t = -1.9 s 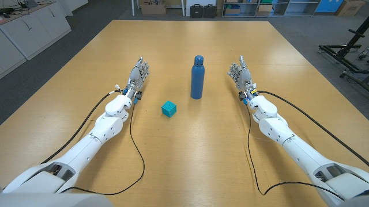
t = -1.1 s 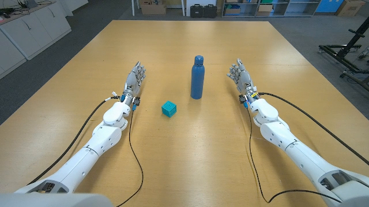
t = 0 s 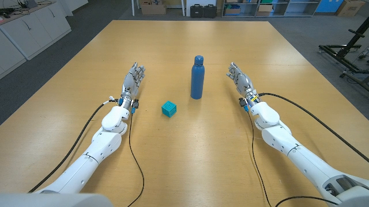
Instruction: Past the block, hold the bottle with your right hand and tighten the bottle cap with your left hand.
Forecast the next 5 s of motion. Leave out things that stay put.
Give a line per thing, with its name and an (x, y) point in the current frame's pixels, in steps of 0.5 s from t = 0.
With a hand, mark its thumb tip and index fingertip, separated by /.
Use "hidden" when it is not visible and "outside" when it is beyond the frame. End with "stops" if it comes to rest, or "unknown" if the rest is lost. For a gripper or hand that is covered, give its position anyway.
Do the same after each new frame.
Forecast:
right robot hand: (232, 63)/(229, 68) (226, 67)/(227, 67) (219, 72)/(224, 67) (212, 76)/(221, 67) (208, 77)/(217, 67) (204, 78)/(212, 67) (199, 79)/(207, 68) (195, 82)/(204, 71) (193, 85)/(202, 74) (191, 87)/(200, 77) (189, 88)/(198, 78)

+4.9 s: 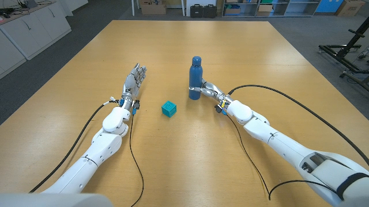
blue bottle: (195, 79) (194, 79) (193, 79) (194, 78) (194, 78) (194, 77) (197, 76) (198, 75) (197, 75) (192, 77) (187, 80)
left robot hand: (138, 64)/(145, 67) (137, 64)/(144, 67) (137, 65)/(143, 68) (136, 65)/(143, 68) (136, 65)/(143, 67) (136, 64)/(143, 67) (137, 64)/(144, 67) (136, 64)/(144, 67) (137, 64)/(145, 67) (143, 62)/(150, 66) (148, 59)/(155, 65)
right robot hand: (189, 88)/(198, 78) (187, 89)/(197, 79) (186, 89)/(194, 81) (186, 88)/(194, 81) (186, 87)/(194, 80) (186, 86)/(194, 80) (189, 85)/(196, 79) (190, 85)/(197, 78) (190, 85)/(197, 78) (185, 89)/(192, 80) (181, 93)/(188, 82)

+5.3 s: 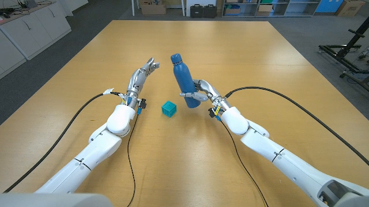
left robot hand: (153, 58)/(159, 63) (156, 60)/(161, 63) (159, 61)/(162, 63) (162, 61)/(165, 61) (166, 60)/(168, 59) (170, 60)/(171, 59) (169, 62)/(171, 63) (166, 63)/(169, 64) (165, 63)/(167, 64) (167, 63)/(169, 63) (171, 62)/(172, 61)

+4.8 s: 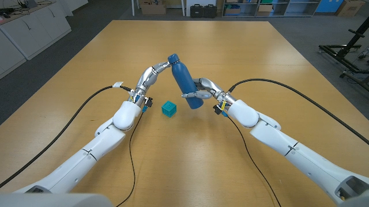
blue bottle: (186, 82) (183, 82) (185, 79) (189, 77) (195, 79) (194, 81) (191, 82) (188, 83) (187, 79) (191, 77) (194, 79)
right robot hand: (182, 96)/(186, 83) (179, 97)/(184, 83) (181, 96)/(186, 81) (185, 93)/(190, 79) (190, 92)/(195, 80) (189, 94)/(194, 82) (187, 96)/(191, 83) (184, 97)/(189, 84) (184, 96)/(188, 80) (187, 95)/(192, 79) (190, 94)/(195, 80)

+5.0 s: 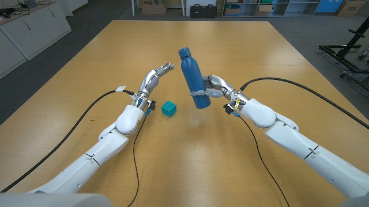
blue bottle: (194, 79) (194, 82) (190, 83) (189, 82) (187, 81) (190, 81) stops

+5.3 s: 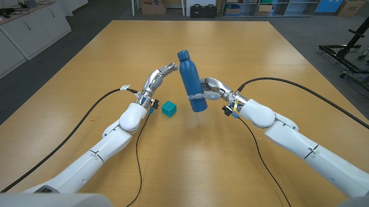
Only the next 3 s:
blue bottle: (192, 82) (192, 84) (192, 85) (191, 84) (191, 80) (196, 77) (201, 76)
left robot hand: (174, 63)/(178, 67) (175, 62)/(179, 64) (177, 61)/(181, 62) (178, 61)/(181, 62) (178, 62)/(181, 64) (168, 65)/(174, 68) (158, 67)/(164, 70)
right robot hand: (187, 97)/(193, 83) (188, 98)/(192, 85) (188, 100)/(192, 86) (187, 100)/(192, 85) (188, 98)/(192, 81) (189, 93)/(196, 79) (192, 91)/(201, 79)

